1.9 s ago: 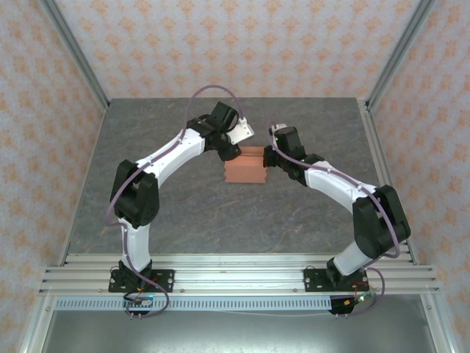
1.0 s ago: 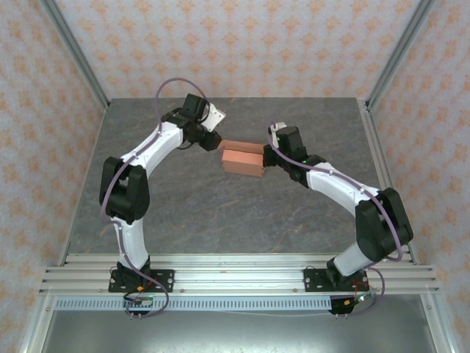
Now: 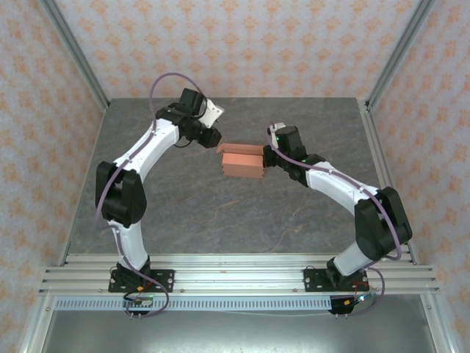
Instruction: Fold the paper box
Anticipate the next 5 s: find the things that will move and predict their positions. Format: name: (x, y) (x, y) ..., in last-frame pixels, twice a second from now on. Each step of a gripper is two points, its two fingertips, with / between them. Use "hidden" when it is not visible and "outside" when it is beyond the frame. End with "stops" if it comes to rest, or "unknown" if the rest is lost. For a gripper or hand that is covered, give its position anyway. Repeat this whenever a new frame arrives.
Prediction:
robot's left gripper: (214, 138)/(218, 140) (210, 140)/(218, 145) (214, 139)/(220, 142) (213, 139)/(219, 143) (216, 139)/(219, 140) (218, 143)/(218, 143) (218, 149)/(218, 149) stops

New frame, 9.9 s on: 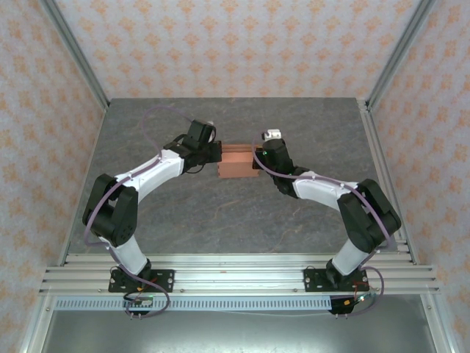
salmon pink paper box: (239, 161) (240, 162) (241, 162) (241, 163) (241, 164) (241, 164) (241, 164) (241, 165) (241, 166) (240, 170) (236, 183)
robot's left gripper: (217, 152)/(217, 152) (219, 152)/(219, 152) (219, 152)/(219, 152) (217, 155)/(223, 154) (205, 146)/(224, 144) (216, 146)/(232, 146) (215, 146)/(229, 146) (217, 147)/(230, 147) (217, 148)/(230, 147) stops
robot's right gripper: (261, 150)/(261, 150) (262, 150)/(262, 150) (262, 150)/(262, 150) (264, 153)/(264, 153) (263, 153)/(263, 152) (262, 153)/(263, 153) (262, 153)/(262, 153) (262, 153)/(263, 153) (262, 158)/(264, 158) (259, 163)/(269, 162) (256, 169)/(272, 168)

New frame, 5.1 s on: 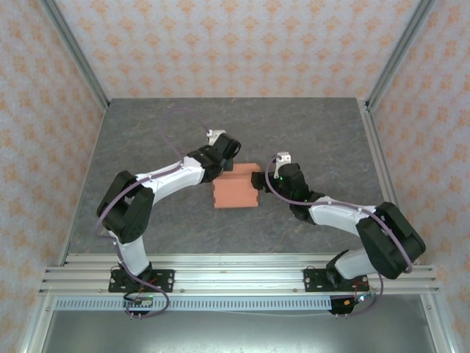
salmon pink paper box: (236, 186) (234, 197) (236, 200) (241, 196) (241, 194) (240, 188) (239, 173) (240, 167) (243, 170) (246, 165) (248, 163)
robot's left gripper: (212, 156)/(226, 156) (208, 153)/(223, 153) (199, 206)/(218, 203) (213, 201)/(227, 197) (213, 198)/(230, 190) (217, 186)/(232, 178) (217, 160)/(228, 156) (220, 164)/(229, 165) (218, 159)/(230, 163) (212, 157)/(225, 163) (214, 166)/(224, 166)
robot's right gripper: (255, 172)/(275, 170) (256, 162)/(277, 161) (251, 174)/(268, 175) (248, 188)/(262, 189) (246, 185)/(263, 187) (243, 176)/(258, 179) (246, 154)/(256, 157) (254, 165)/(260, 165) (254, 156)/(269, 154) (261, 138)/(277, 135) (278, 148)/(287, 153)

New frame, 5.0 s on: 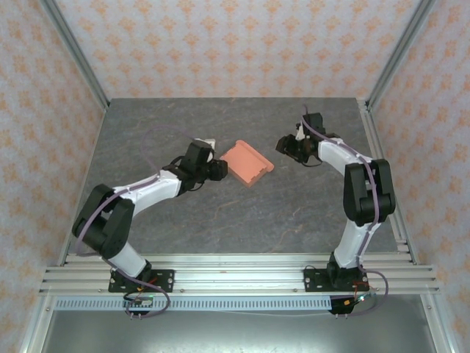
salmon pink paper box: (248, 163) (248, 163) (248, 163) (243, 161) (232, 161) (225, 168) (220, 176) (227, 169) stops
robot's left gripper: (214, 166)/(224, 166) (221, 160)/(231, 159) (221, 165)/(228, 164) (219, 165)/(227, 164) (185, 134)/(203, 129) (149, 144)/(175, 135) (158, 148)/(181, 139) (184, 136)/(197, 137) (202, 140)/(211, 147) (207, 145)/(212, 151) (212, 144)/(214, 146)
robot's right gripper: (278, 149)/(287, 154) (268, 162)/(276, 168) (269, 163)/(272, 166) (266, 160)/(266, 160) (249, 148)/(249, 148) (238, 171)/(238, 171) (230, 183)/(230, 183) (240, 172)/(240, 171) stops

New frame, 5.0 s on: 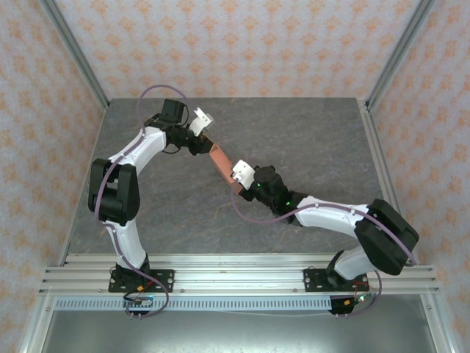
robot's left gripper: (212, 144)/(214, 146) (213, 145)/(213, 145) (209, 141)/(209, 141) (205, 149)/(205, 149) (199, 148)/(199, 148) (198, 150)/(198, 150) stops
robot's right gripper: (239, 173)/(239, 173) (239, 173)/(239, 172) (239, 171)/(239, 171) (239, 169)/(239, 169) (236, 162)/(236, 162) (236, 157)/(237, 157) (237, 161)/(250, 160) (251, 156)/(260, 152) (241, 160)/(248, 157) (245, 156)/(246, 156) (243, 152)/(244, 152)

